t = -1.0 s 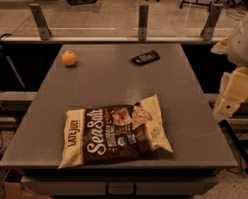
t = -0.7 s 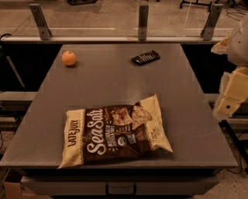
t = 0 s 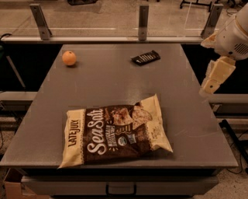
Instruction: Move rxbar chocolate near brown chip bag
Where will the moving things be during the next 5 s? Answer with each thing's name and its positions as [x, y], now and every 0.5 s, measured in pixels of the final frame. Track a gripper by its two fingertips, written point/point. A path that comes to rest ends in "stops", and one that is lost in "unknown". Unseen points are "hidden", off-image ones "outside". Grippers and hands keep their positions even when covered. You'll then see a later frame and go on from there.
black rxbar chocolate bar: [146, 58] [146, 58] [146, 58] [146, 58] [146, 58] [146, 58] [146, 58] [146, 58] [145, 58] [146, 56] [145, 52]
robot gripper with yellow fingers: [203, 94]/[202, 44] [187, 82]/[191, 41] [168, 73]/[178, 40] [166, 72]/[178, 41] [161, 71]/[178, 43] [154, 67]/[172, 45] [147, 65]/[161, 49] [140, 64]/[149, 52] [138, 62]/[142, 56] [139, 60]/[142, 54] [139, 57]/[141, 51]

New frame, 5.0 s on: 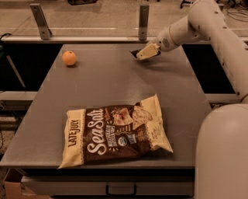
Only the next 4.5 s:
black rxbar chocolate bar: [145, 52] [149, 40] [146, 42] [138, 50] [123, 69] [120, 77] [116, 85] [114, 87] [113, 90] [113, 95]
robot gripper with yellow fingers: [139, 57]/[141, 51] [142, 46]/[145, 39] [139, 47]/[142, 40] [132, 56]/[135, 48] [119, 76]/[121, 66] [115, 84]/[118, 74] [112, 91]/[115, 81] [112, 94]/[114, 83] [111, 97]/[112, 84] [114, 100]/[113, 78]

